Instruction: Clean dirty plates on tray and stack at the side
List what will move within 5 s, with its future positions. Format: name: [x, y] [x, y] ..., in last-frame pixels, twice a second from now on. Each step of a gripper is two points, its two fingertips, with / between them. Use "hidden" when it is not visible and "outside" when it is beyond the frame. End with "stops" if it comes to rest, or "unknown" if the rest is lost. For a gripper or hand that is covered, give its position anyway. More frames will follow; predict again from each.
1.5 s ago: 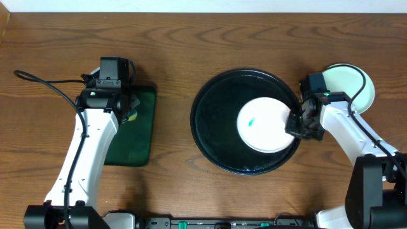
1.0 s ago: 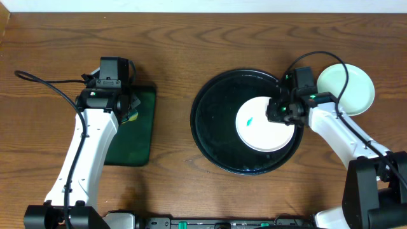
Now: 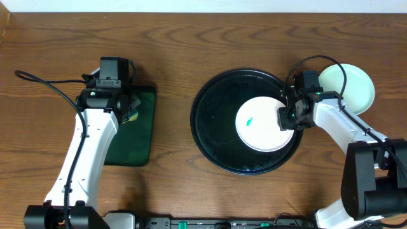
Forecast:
white plate: [265, 124] [258, 120] [251, 116] [247, 114] [246, 114] [246, 113] [245, 111] [244, 109] [243, 111] [242, 114] [238, 113]
green and yellow sponge: [127, 108] [165, 105] [204, 102] [235, 110] [244, 113] [240, 102] [247, 106] [243, 102] [245, 98] [250, 95] [240, 94]
robot's left gripper: [118, 105]/[119, 104] [132, 100]/[134, 99] [196, 97]/[198, 97] [248, 111]/[249, 111] [232, 111]/[233, 111] [231, 95]/[232, 95] [244, 106]/[246, 106] [226, 93]/[228, 93] [242, 79]/[244, 79] [247, 93]/[248, 93] [223, 85]/[224, 85]
robot's right gripper: [280, 124]/[292, 122] [285, 124]/[286, 124] [275, 112]/[275, 112] [274, 111]/[274, 111] [274, 112]/[274, 112] [272, 114]/[272, 114] [272, 114]/[272, 114] [270, 114]/[270, 114] [269, 115]/[269, 115] [268, 115]/[268, 115] [265, 115]/[265, 115]

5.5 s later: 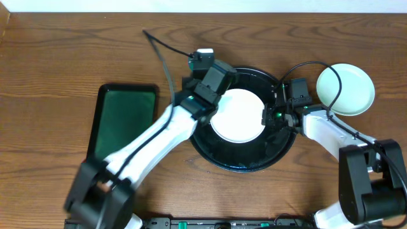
white plate: [238, 116] [244, 93] [249, 79] [253, 78] [265, 71] [310, 71] [333, 72] [350, 78] [345, 88] stops
green and yellow sponge: [211, 89] [158, 108] [127, 121] [127, 126] [128, 121] [131, 122] [128, 124] stops
robot's left gripper: [197, 77]/[199, 77] [132, 101]/[134, 101] [118, 122]/[119, 121] [119, 123]/[121, 123] [119, 118]/[121, 117] [125, 120]/[127, 119] [108, 124]/[125, 115] [93, 114]/[117, 99] [94, 117]/[118, 103] stops
robot's right gripper: [265, 115]/[265, 115] [279, 83]/[279, 83] [262, 64]/[262, 64] [254, 65]/[254, 65] [281, 58]/[281, 58] [342, 72]/[342, 72] [352, 71]/[352, 71] [379, 91]/[379, 91] [361, 93]/[378, 108] [334, 83]/[362, 100] [311, 98]/[340, 112]

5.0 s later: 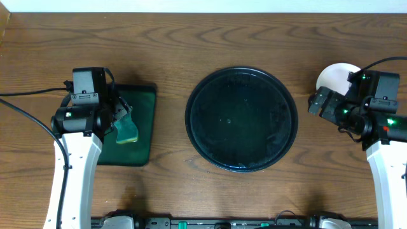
robot's left gripper: [94, 117]/[118, 103] [94, 117]/[118, 103] [94, 117]/[118, 103] [94, 117]/[118, 103] [94, 117]/[118, 103] [94, 117]/[118, 103] [95, 120]/[119, 106] [99, 134]/[128, 129] [109, 130]/[137, 130] stops
robot's right gripper: [311, 99]/[340, 113] [305, 105]/[334, 115] [299, 123]/[329, 124] [293, 133]/[326, 129] [297, 131]/[332, 129] stops

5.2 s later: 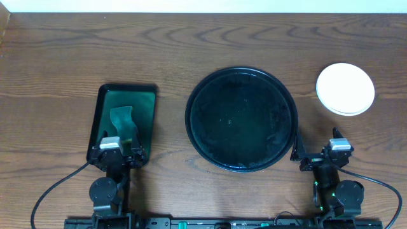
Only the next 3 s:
robot's left gripper: [107, 132]/[135, 130] [111, 134]/[138, 133] [115, 137]/[140, 136] [108, 131]/[136, 130] stops

